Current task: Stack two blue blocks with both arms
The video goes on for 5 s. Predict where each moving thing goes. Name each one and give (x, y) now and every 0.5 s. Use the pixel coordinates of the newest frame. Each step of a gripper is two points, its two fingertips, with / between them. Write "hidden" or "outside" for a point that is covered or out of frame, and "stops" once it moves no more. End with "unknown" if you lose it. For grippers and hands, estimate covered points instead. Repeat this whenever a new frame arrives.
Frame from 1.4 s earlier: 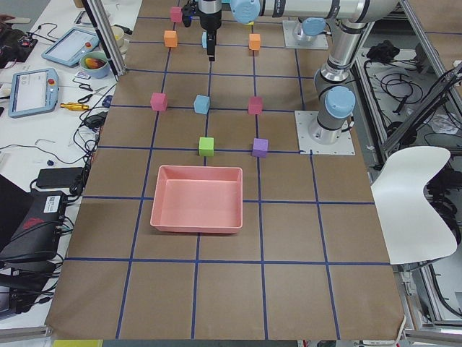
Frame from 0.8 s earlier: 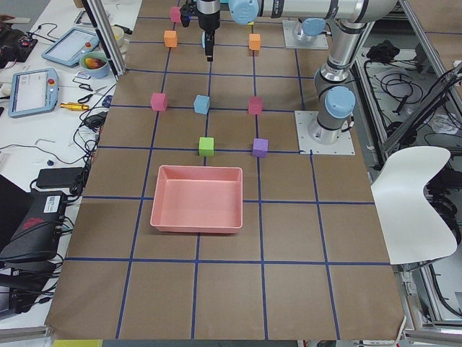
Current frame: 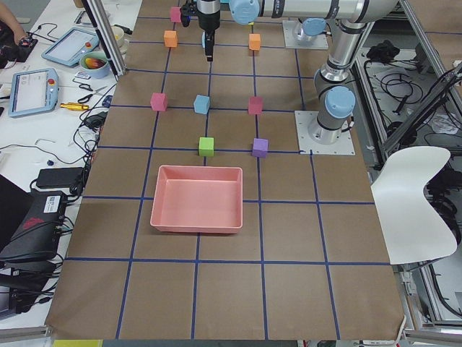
left gripper: (209, 61)/(209, 53) (209, 62)/(209, 54) (209, 62)/(209, 54) (209, 63)/(209, 55) (209, 63)/(208, 56) (205, 75)/(204, 67) (200, 87)/(200, 79) (196, 99)/(196, 90) (198, 104)/(198, 96) (199, 108)/(200, 99) (199, 107)/(199, 100)
right gripper: outside outside outside outside outside outside outside (206, 41)/(206, 35) (208, 54)/(208, 48) (209, 65)/(209, 59) (206, 56)/(206, 50)

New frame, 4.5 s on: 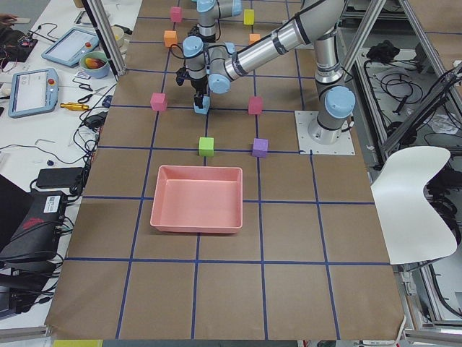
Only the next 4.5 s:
light blue block: (201, 104) (201, 104) (201, 105) (198, 90) (203, 59) (206, 58) stops
left gripper: (199, 108)/(200, 99) (199, 107)/(199, 100) (198, 107)/(198, 100) (195, 92)/(196, 85) (200, 60)/(200, 54) (204, 59)/(204, 53) (206, 59)/(207, 53) (206, 61)/(207, 53) (205, 60)/(205, 52) (203, 59)/(203, 51)
right gripper: (209, 65)/(209, 59) (206, 56)/(206, 49) (203, 47)/(203, 40) outside outside outside outside outside outside outside

